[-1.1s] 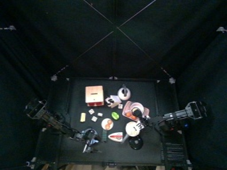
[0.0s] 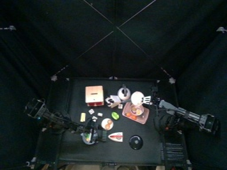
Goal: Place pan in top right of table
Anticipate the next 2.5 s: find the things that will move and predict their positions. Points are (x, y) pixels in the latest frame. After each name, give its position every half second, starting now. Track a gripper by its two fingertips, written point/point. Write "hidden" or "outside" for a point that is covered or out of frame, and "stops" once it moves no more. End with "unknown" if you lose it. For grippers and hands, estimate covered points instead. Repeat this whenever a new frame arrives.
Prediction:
white pan with gray handle: (136, 99) (139, 94) (139, 93) (138, 94) (138, 95) (138, 96)
robot's left gripper: (105, 130)/(104, 138) (99, 125)/(97, 134) (96, 124)/(93, 133) stops
robot's right gripper: (142, 98)/(143, 98) (146, 95)/(146, 95) (145, 94)/(146, 94) (144, 94)/(145, 94) (146, 96)/(146, 97) (141, 95)/(146, 96)

